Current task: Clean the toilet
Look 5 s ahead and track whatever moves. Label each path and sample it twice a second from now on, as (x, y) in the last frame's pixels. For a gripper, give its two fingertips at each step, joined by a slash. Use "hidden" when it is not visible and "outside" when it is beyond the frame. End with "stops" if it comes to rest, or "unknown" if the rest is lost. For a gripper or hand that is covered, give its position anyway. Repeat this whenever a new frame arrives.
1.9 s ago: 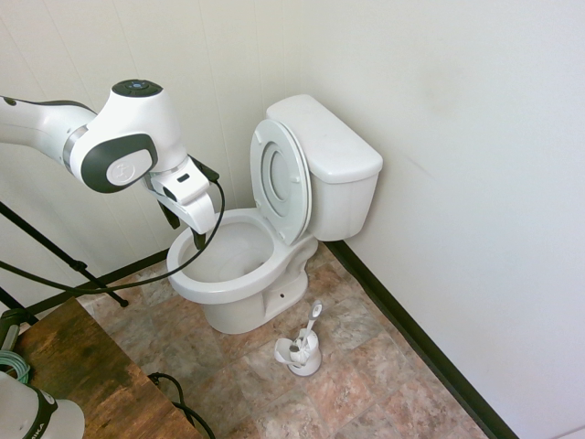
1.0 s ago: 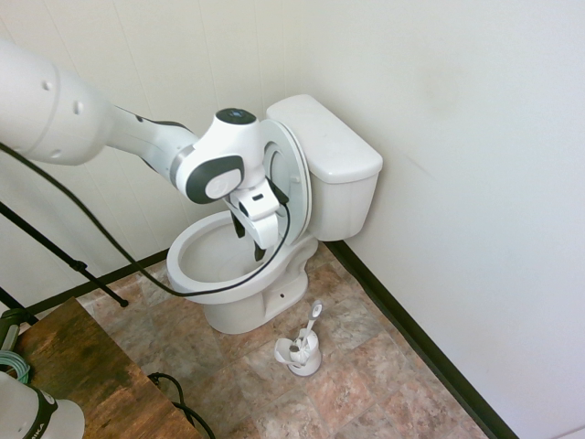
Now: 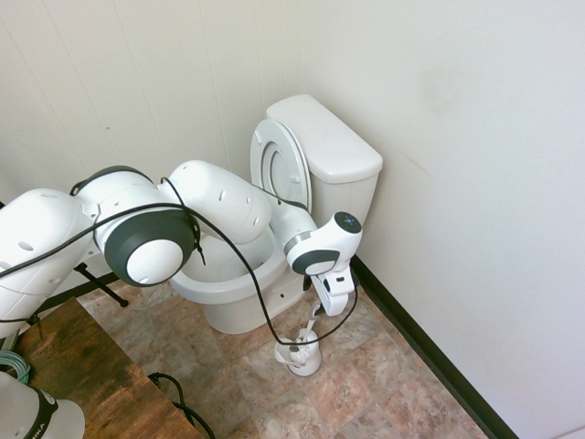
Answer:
white toilet brush: (305, 336) (305, 336) (305, 336) (305, 336) (304, 335) (302, 334) (298, 325) (287, 294) (243, 247) (203, 217) (197, 206)
robot gripper: (305, 291)/(315, 316) (305, 295)/(315, 319) (305, 302)/(315, 325) (309, 305)/(315, 320) (312, 308)/(314, 315) (306, 309)/(310, 316) (295, 300)/(299, 305) (277, 267)/(282, 272) (221, 214)/(227, 219) (180, 183)/(186, 187) (179, 176)/(185, 179)

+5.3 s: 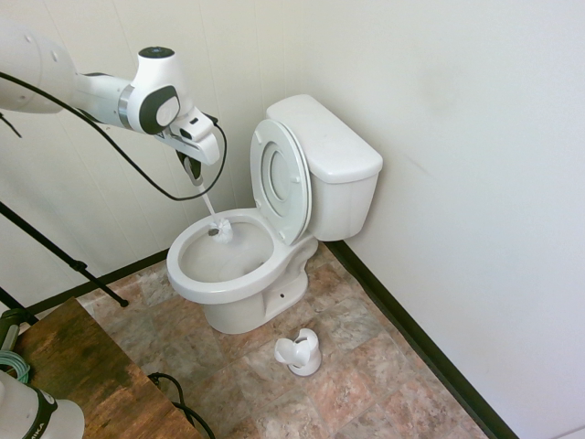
white toilet brush: (209, 205) (226, 218) (227, 222) (221, 234) (216, 247) (229, 253) (254, 254) (256, 235) (237, 232) (217, 229) (197, 226)
robot gripper: (193, 177)/(198, 180) (209, 189)/(215, 192) (210, 194)/(216, 198) (204, 210)/(209, 213) (197, 225)/(203, 229) (214, 233)/(219, 237) (245, 237)/(250, 241) (246, 214)/(251, 217) (226, 207)/(232, 211) (206, 201)/(211, 205) (185, 196)/(190, 199)

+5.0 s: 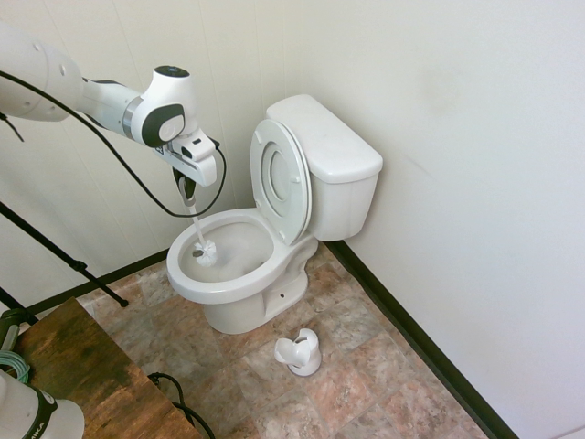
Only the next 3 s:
white toilet brush: (197, 226) (213, 212) (267, 247) (276, 280) (286, 312) (298, 329) (303, 335)
robot gripper: (185, 196)/(190, 199) (200, 180)/(206, 185) (256, 213)/(261, 218) (273, 249)/(278, 254) (289, 284)/(294, 290) (304, 303)/(308, 309) (310, 310)/(314, 316)

